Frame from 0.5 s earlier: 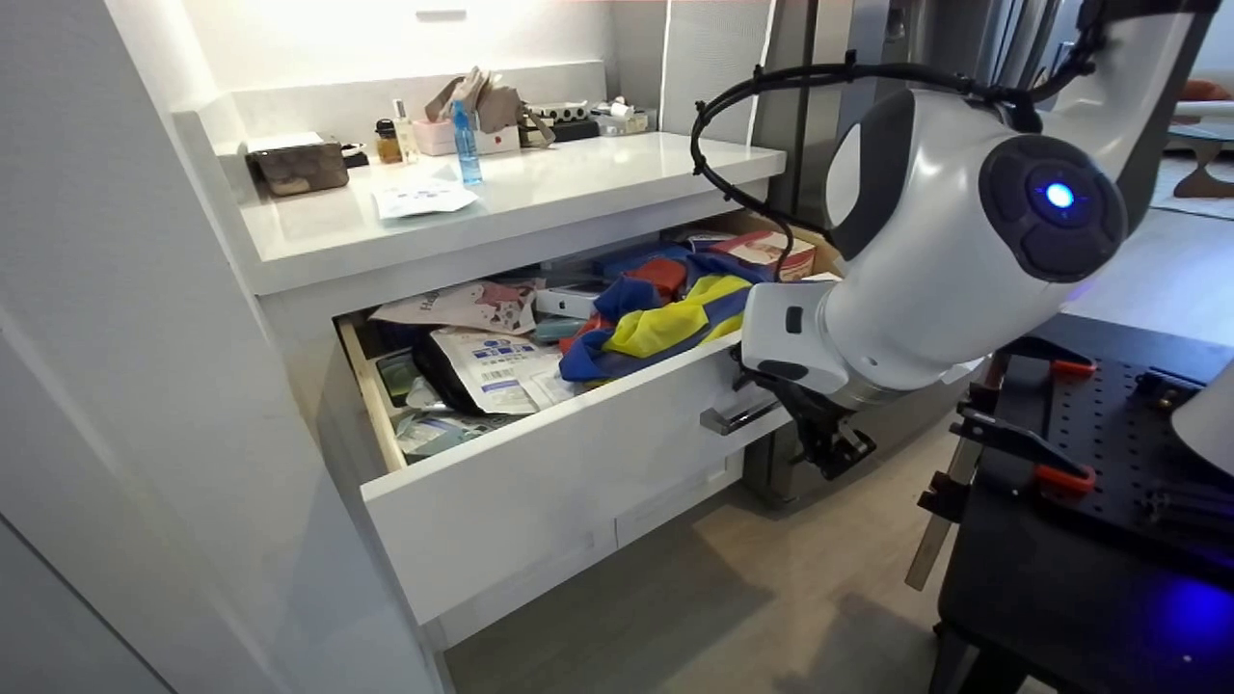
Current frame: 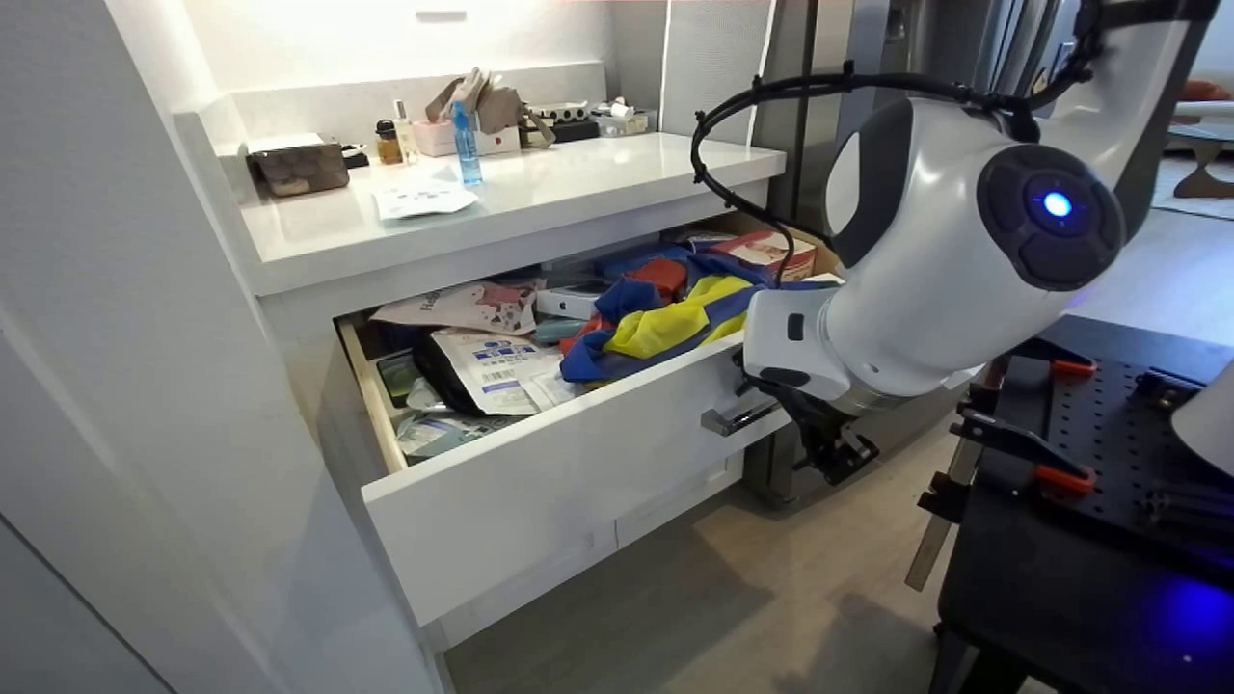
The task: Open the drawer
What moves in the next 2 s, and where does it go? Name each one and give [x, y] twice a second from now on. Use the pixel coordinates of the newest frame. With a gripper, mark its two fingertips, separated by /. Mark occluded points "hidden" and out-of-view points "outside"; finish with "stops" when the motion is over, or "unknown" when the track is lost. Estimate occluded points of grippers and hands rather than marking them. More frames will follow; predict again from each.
gripper: [746, 398]/[799, 464] [766, 388]/[818, 453] [714, 363]/[767, 432] [638, 248]/[674, 320] [616, 176]/[611, 234]

